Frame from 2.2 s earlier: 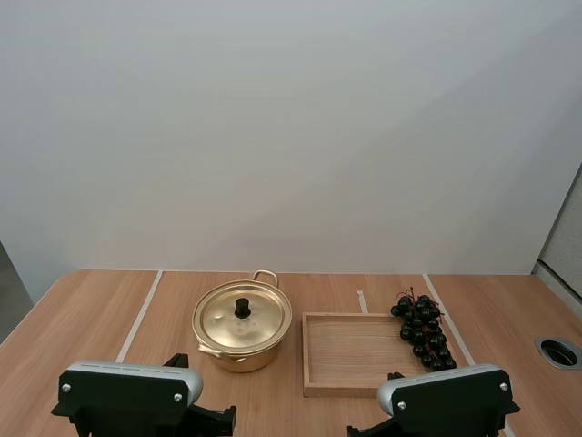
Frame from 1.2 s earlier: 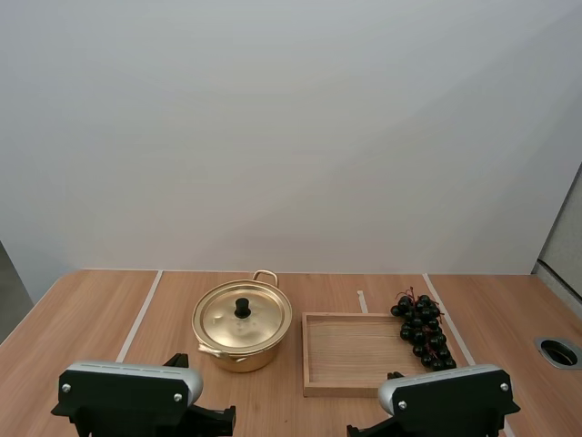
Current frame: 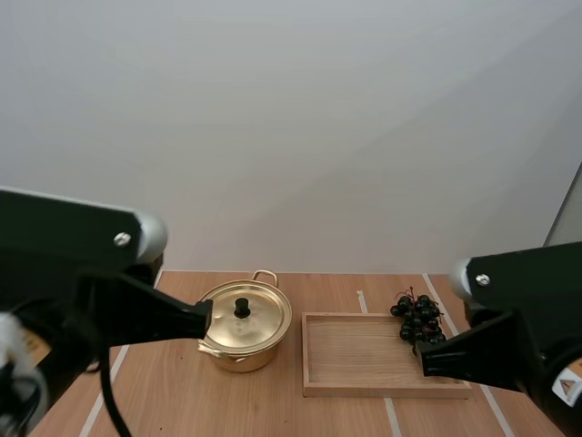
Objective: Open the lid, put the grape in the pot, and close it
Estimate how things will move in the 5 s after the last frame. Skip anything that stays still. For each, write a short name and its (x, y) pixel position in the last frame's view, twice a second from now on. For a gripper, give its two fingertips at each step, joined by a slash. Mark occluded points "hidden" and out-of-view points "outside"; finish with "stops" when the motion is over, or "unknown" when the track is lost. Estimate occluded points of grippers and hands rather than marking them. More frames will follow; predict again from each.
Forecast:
gold pot lid with black knob: (242, 315) (242, 315) (242, 315) (240, 314) (239, 266) (235, 212) (227, 167) (177, 89) (116, 0) (89, 0) (104, 0)
bunch of dark grapes: (424, 331) (424, 331) (424, 331) (424, 331) (424, 331) (423, 331) (420, 331) (364, 285) (295, 229) (226, 292) (228, 308)
left gripper: (156, 257)/(209, 311) (208, 274)/(244, 301) (237, 295)/(262, 302) (237, 304)/(255, 309) (236, 258)/(254, 266) (235, 205)/(253, 221) (235, 159)/(250, 190) outside outside outside outside
right gripper: (469, 300)/(419, 353) (447, 298)/(406, 336) (431, 294)/(396, 322) (423, 294)/(388, 320) (428, 299)/(393, 318) (430, 306)/(396, 319) (422, 314)/(390, 325) (369, 274)/(342, 295) (305, 223)/(285, 256) (234, 280)/(216, 313) (251, 275)/(234, 319)

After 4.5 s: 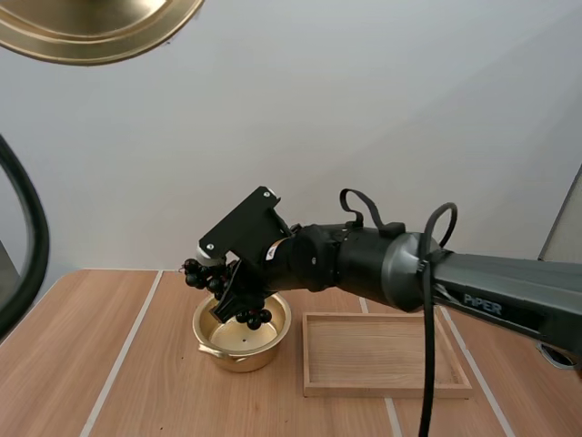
gold pot lid with black knob: (89, 0) (104, 0) (118, 0) (162, 104) (214, 235) (235, 306) (241, 312) stops
bunch of dark grapes: (226, 292) (228, 308) (229, 323) (229, 326) (229, 326) hidden hidden hidden hidden hidden hidden
left gripper: outside outside (136, 0)/(158, 16) (171, 100)/(192, 113) (215, 225)/(233, 235) (233, 295)/(251, 302) (237, 302)/(255, 309) (238, 291)/(259, 296) (220, 270)/(255, 300) (190, 259)/(251, 320) (165, 242)/(232, 345)
right gripper: (234, 280)/(216, 313) (251, 275)/(234, 319) (268, 270)/(252, 325) (342, 286)/(314, 346) (429, 306)/(387, 371) (464, 314)/(416, 381) (464, 313)/(416, 381) (465, 312)/(418, 378) (460, 286)/(421, 362) (457, 258)/(423, 350) (446, 264)/(397, 341)

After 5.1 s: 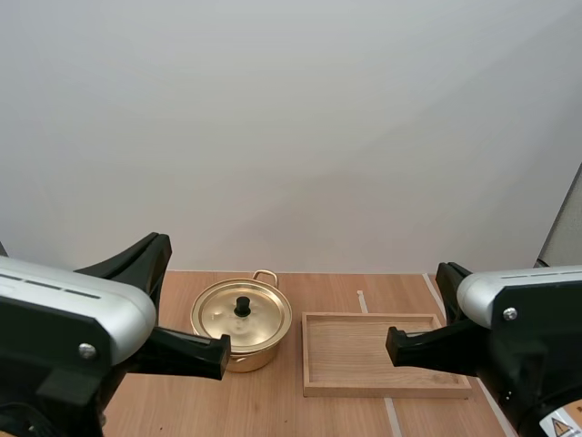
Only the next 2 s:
left gripper: (162, 237)/(226, 348) (175, 300)/(231, 383) (182, 346)/(233, 410) (181, 355)/(231, 417) (180, 353)/(231, 416)
right gripper: (443, 266)/(390, 338) (422, 318)/(373, 382) (408, 359)/(362, 416) (406, 373)/(360, 428) (406, 372)/(361, 427)

